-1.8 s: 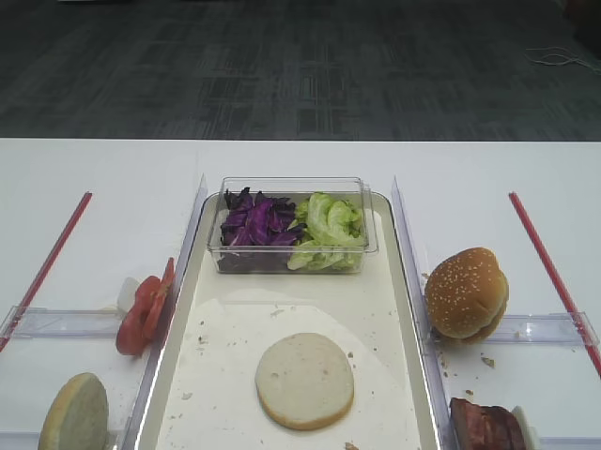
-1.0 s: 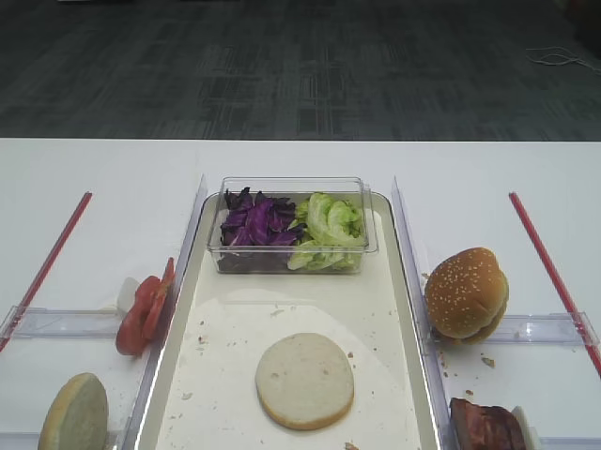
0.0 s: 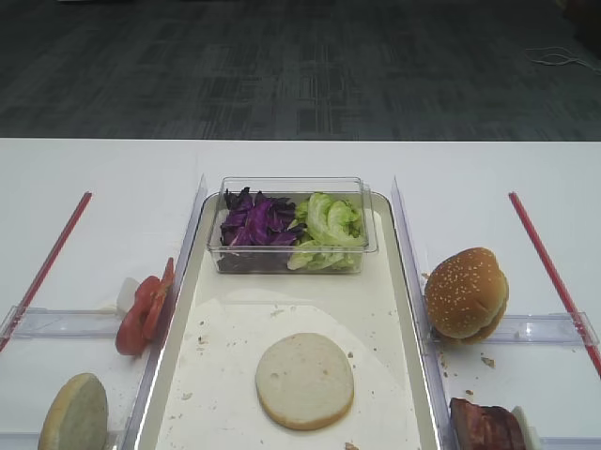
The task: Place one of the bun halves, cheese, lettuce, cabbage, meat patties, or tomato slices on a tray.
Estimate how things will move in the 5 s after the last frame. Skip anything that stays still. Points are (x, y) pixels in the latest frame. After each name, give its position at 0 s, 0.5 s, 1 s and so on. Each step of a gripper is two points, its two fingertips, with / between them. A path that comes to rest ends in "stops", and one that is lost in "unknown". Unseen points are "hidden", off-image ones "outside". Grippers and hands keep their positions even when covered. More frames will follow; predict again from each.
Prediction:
black robot gripper: outside outside outside outside outside outside outside (574, 197)/(599, 197) (547, 182)/(597, 182) (535, 180)/(588, 180) (474, 188)/(525, 184)

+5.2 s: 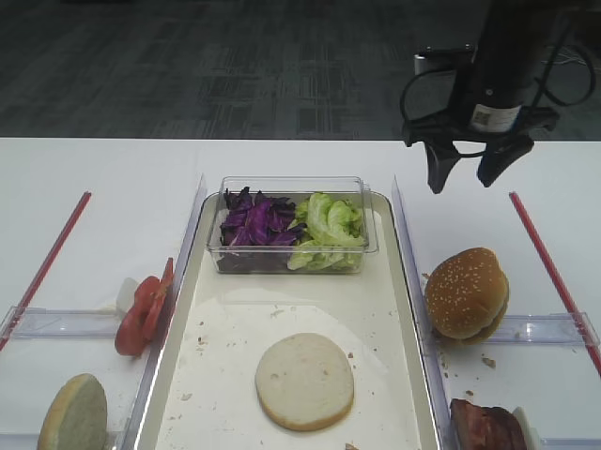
green lettuce leaf: (326, 217) (326, 217) (326, 217) (326, 217) (326, 218) (326, 219) (326, 219) (327, 205) (326, 184) (328, 180) (342, 215)
black robot gripper: (436, 193)/(485, 187) (376, 176)/(422, 172) (330, 190)/(374, 187) (306, 221)/(345, 217) (308, 229)/(337, 225) (316, 232)/(333, 229) (321, 231)/(327, 229) (322, 207)/(328, 205) (318, 186)/(325, 184) (319, 182)/(326, 180) (332, 217)/(339, 215)

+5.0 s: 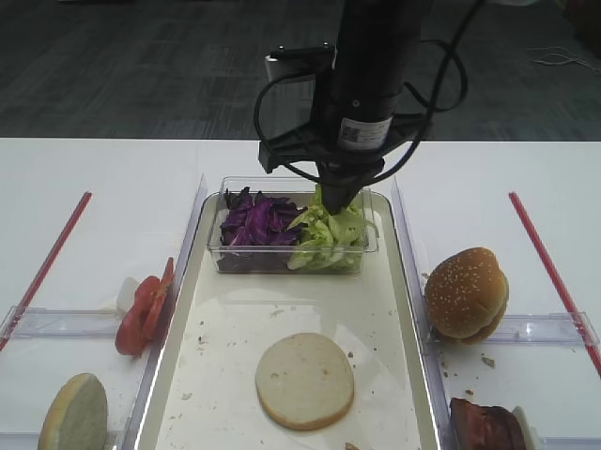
green lettuce leaf: (340, 212) (360, 255) (350, 307) (331, 335) (312, 362) (307, 372) (308, 377) (310, 381) (309, 377) (309, 373) (308, 371)
black robot gripper: (331, 214)/(337, 212) (350, 257)/(356, 255) (342, 312)/(348, 309) (320, 338)/(327, 335) (298, 364)/(305, 361) (295, 376)/(303, 374) (297, 386)/(305, 384) (300, 394)/(308, 391) (285, 389)/(315, 372) (271, 384)/(322, 352) (264, 365)/(322, 329)

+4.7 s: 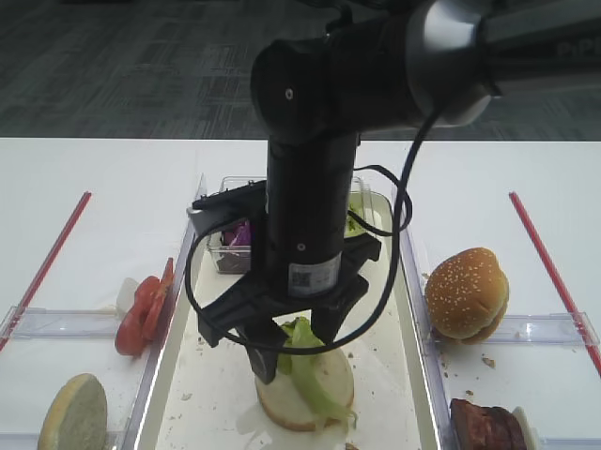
black robot gripper: (266, 382)/(324, 345) (263, 355)/(320, 320) (260, 327)/(317, 295) (317, 278)/(373, 258) (413, 216)/(468, 213) (514, 197)/(572, 200) (537, 197)/(596, 200) (565, 217)/(599, 221) (595, 239)/(599, 244) outside outside

